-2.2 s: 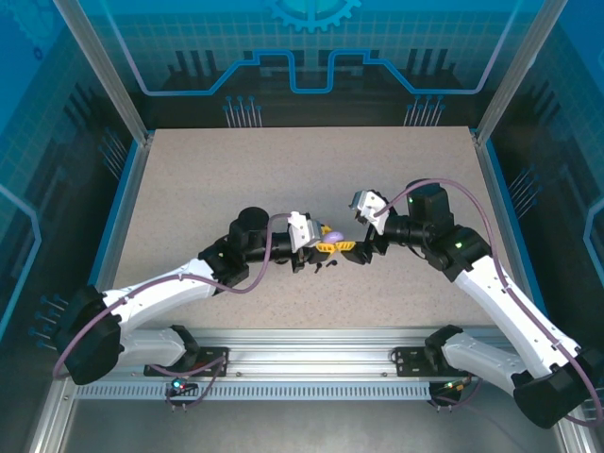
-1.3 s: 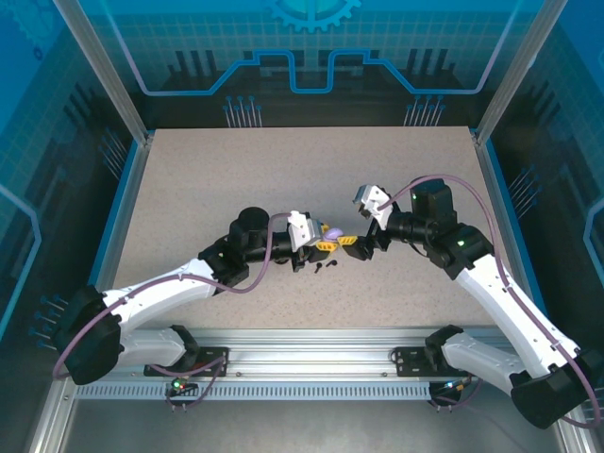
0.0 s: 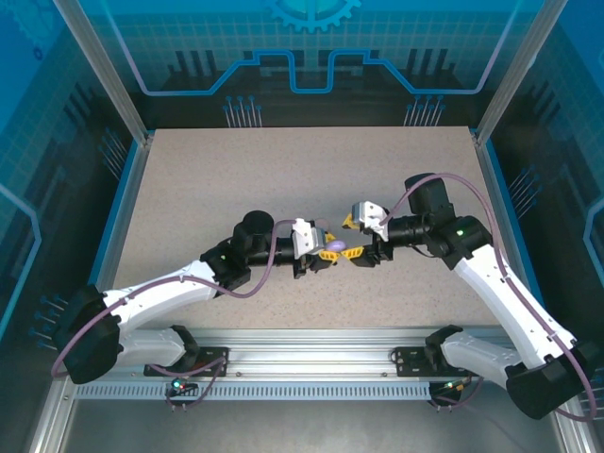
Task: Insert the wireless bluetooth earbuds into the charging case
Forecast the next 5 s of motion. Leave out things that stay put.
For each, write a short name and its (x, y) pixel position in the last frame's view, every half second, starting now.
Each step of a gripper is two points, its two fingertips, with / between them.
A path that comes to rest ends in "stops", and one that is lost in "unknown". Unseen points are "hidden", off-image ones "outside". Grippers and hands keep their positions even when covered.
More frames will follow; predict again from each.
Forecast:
purple charging case: (335, 246) (335, 247) (335, 249) (335, 249) (335, 249) (336, 249) (336, 247) (336, 246) (327, 246) (311, 247) (311, 247)
robot's left gripper: (339, 247)/(340, 254) (338, 247)/(339, 255) (338, 250)/(339, 257) (338, 247)/(340, 260) (339, 250)/(340, 258) (339, 250)/(340, 257) (338, 248)/(339, 255) (338, 249)/(339, 256) (326, 251)/(328, 258) (313, 250)/(316, 257) (313, 249)/(315, 257)
robot's right gripper: (343, 252)/(344, 227) (338, 256)/(338, 243) (340, 254)/(339, 247) (340, 254)/(340, 247) (341, 255)/(340, 245) (340, 258)/(340, 228) (340, 250)/(343, 223) (344, 237)/(350, 210) (361, 218)/(385, 190) (341, 233)/(361, 232) (329, 242)/(345, 243)

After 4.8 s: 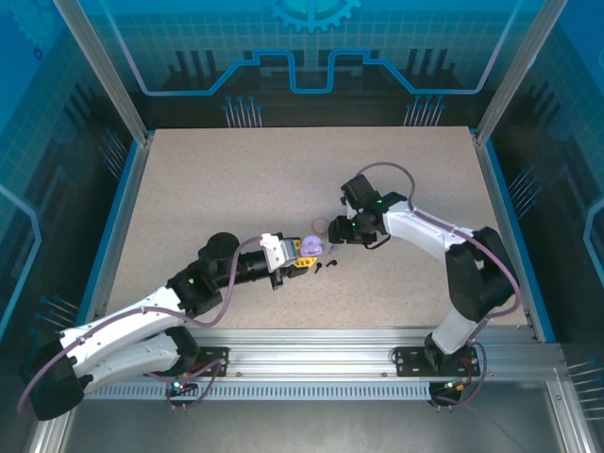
purple charging case: (311, 247) (311, 247) (311, 247) (311, 248) (311, 249) (318, 246) (329, 237) (331, 232) stops
robot's left gripper: (313, 249)/(315, 257) (313, 250)/(315, 258) (313, 251)/(315, 258) (313, 251)/(315, 259) (312, 251)/(315, 259) (319, 251)/(322, 258) (331, 243)/(334, 249) (334, 236)/(337, 241) stops
robot's right gripper: (334, 238)/(350, 239) (326, 243)/(340, 243) (328, 247)/(339, 247) (331, 248)/(338, 248) (332, 247)/(339, 247) (344, 223)/(351, 222) (349, 217)/(356, 217) (341, 223)/(348, 223) (338, 223)/(344, 223) stops

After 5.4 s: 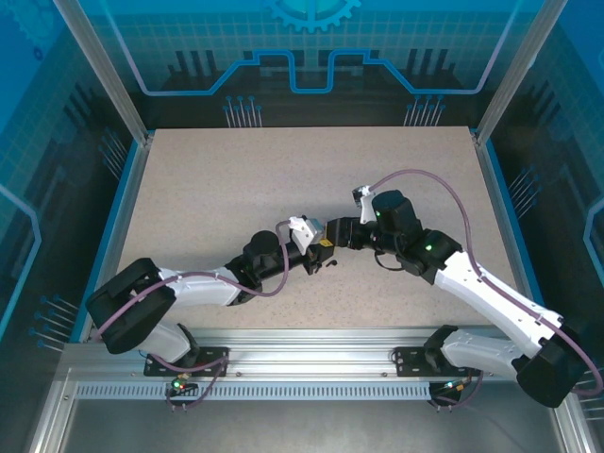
purple charging case: (328, 230) (328, 229) (327, 227) (308, 226) (296, 230) stops
purple earbud: hidden hidden (333, 228) (316, 227) (303, 231) stops
robot's left gripper: (334, 234)/(338, 239) (335, 231)/(339, 236) (336, 232)/(340, 238) (314, 228)/(317, 234) (299, 232)/(304, 238) stops
robot's right gripper: (327, 227)/(342, 226) (336, 222)/(354, 220) (347, 214)/(364, 212) (339, 230)/(357, 232) (316, 248)/(334, 250) (310, 245)/(329, 247) (304, 243)/(321, 244) (300, 240)/(316, 240) (303, 242)/(317, 240) (307, 247)/(318, 244) (310, 251)/(320, 247)

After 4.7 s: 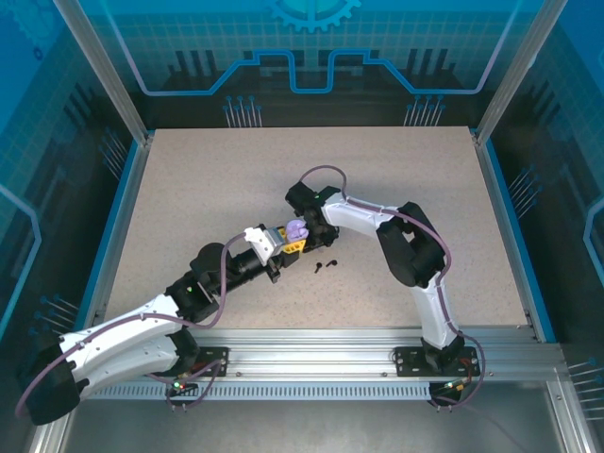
purple charging case: (296, 231) (296, 231) (296, 231) (299, 232) (305, 231) (314, 229) (322, 227) stops
robot's left gripper: (299, 234)/(304, 240) (299, 234)/(304, 240) (299, 235)/(303, 241) (299, 235)/(304, 241) (315, 233)/(319, 239) (332, 228)/(336, 234) stops
robot's right gripper: (308, 249)/(318, 245) (310, 250)/(320, 247) (311, 250)/(317, 247) (325, 243)/(330, 242) (352, 210)/(357, 209) (339, 214)/(344, 212) (325, 220)/(330, 217) (325, 220)/(330, 217) (323, 223)/(332, 217) (335, 213)/(360, 196) (319, 228)/(332, 217)

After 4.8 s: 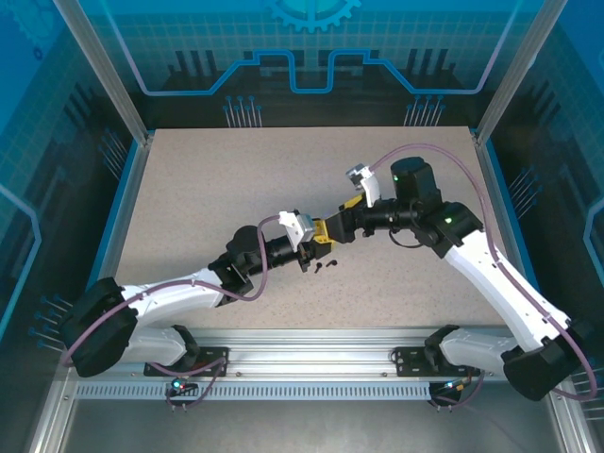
purple charging case: (324, 228) (324, 230) (325, 231) hidden hidden hidden hidden (295, 230) hidden hidden hidden
robot's left gripper: (335, 228)/(338, 235) (335, 229)/(338, 235) (333, 229)/(336, 235) (297, 219)/(302, 221) (293, 224)/(298, 223) (297, 237)/(302, 235) (287, 237)/(299, 234) (246, 216)/(264, 213) (196, 224)/(221, 216) (188, 228)/(214, 220) (189, 228)/(215, 220)
robot's right gripper: (322, 224)/(340, 210) (321, 228)/(331, 218) (331, 228)/(346, 215) (384, 224)/(416, 225) (381, 228)/(410, 232) (381, 231)/(410, 234) (376, 233)/(403, 236) (324, 246)/(352, 232) (276, 262)/(295, 239) (268, 263)/(284, 242) (268, 269)/(281, 250)

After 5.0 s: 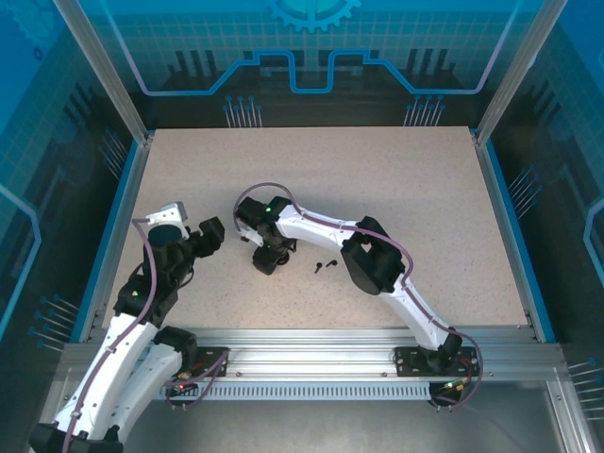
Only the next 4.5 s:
black charging case: (280, 256) (280, 256) (280, 256) hidden (316, 235) (314, 233) (313, 232) (315, 229) stops
robot's left gripper: (189, 228)/(215, 220) (190, 229)/(215, 221) (190, 229)/(216, 221) (195, 230)/(220, 223) (247, 228)/(262, 222) (290, 225)/(301, 222) (305, 228)/(313, 225) (317, 230)/(322, 228) (318, 231)/(320, 230) (312, 220)/(314, 224)
robot's right gripper: (268, 269)/(281, 250) (273, 271)/(284, 254) (275, 271)/(284, 256) (286, 269)/(294, 257) (312, 244)/(321, 230) (311, 240)/(318, 224) (310, 240)/(317, 224) (311, 235)/(319, 218) (314, 240)/(326, 214) (338, 245)/(349, 212)

